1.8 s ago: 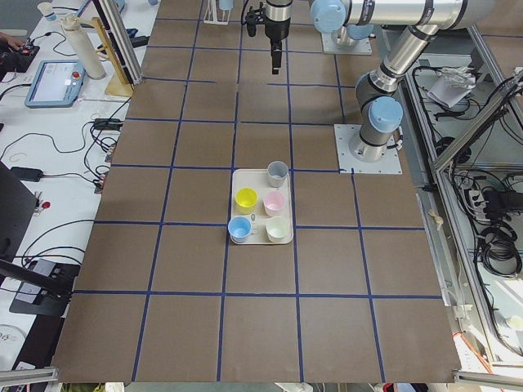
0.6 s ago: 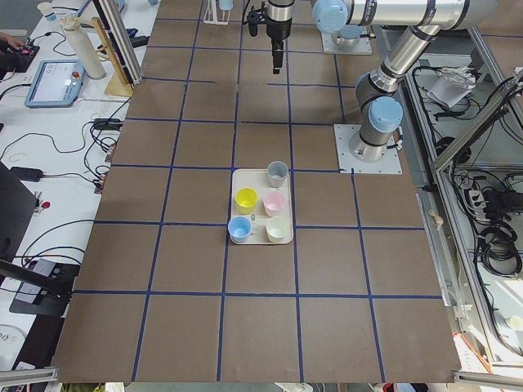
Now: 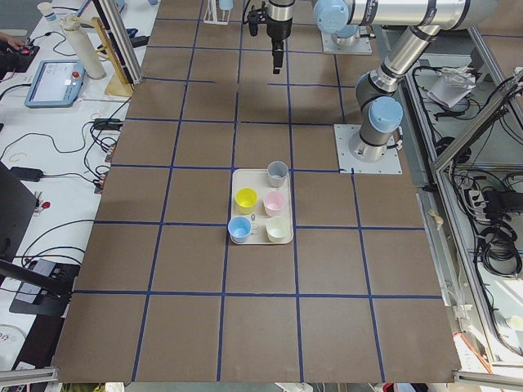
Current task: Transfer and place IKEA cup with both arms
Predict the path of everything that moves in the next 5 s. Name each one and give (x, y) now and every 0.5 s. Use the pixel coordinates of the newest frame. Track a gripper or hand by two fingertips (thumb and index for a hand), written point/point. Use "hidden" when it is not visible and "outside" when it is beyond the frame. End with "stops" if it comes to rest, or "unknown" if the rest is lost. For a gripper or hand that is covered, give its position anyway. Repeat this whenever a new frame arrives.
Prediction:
robot gripper: (276, 74)/(276, 71) (276, 74)/(276, 70) (276, 73)/(276, 70) (275, 73)/(275, 69) (276, 73)/(276, 69) (276, 73)/(276, 69) (276, 73)/(276, 69) (276, 73)/(276, 69) (274, 69)/(274, 66) (270, 62)/(270, 58) (266, 54)/(266, 50)

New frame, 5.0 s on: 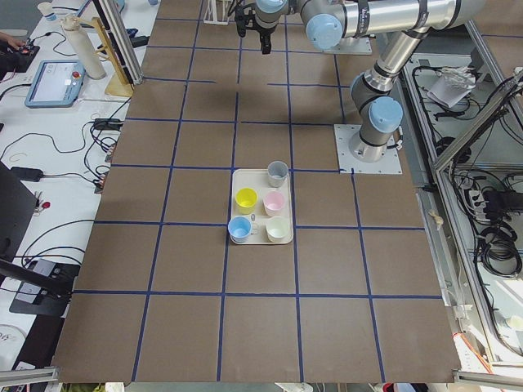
robot gripper: (266, 54)/(266, 50) outside outside outside outside outside outside outside outside outside (262, 70)/(261, 68)

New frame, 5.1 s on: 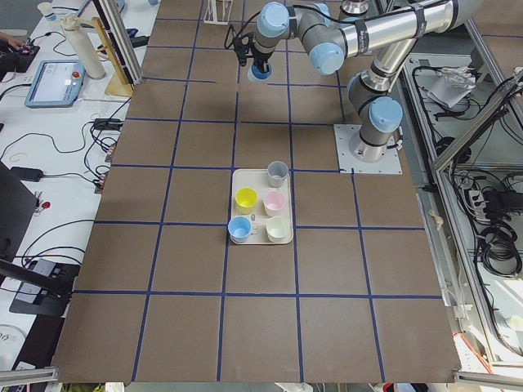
light blue cup: (260, 73) (253, 116) (247, 150) (244, 162) (243, 170) (245, 172) (247, 173) stops
robot gripper: (262, 70)/(261, 68) (255, 112)/(254, 109) (249, 144)/(247, 141) (246, 157)/(243, 154) (244, 165)/(240, 163) (244, 165)/(238, 163) (244, 166)/(236, 163) (246, 152)/(239, 149) (252, 110)/(248, 106) (258, 72)/(258, 68) (268, 69)/(268, 66)
human hand: (25, 42)/(21, 47) (25, 42)/(21, 47) (25, 42)/(21, 47) (25, 42)/(21, 47) (26, 41)/(23, 45) (29, 35)/(26, 40) (32, 30)/(29, 35) stops

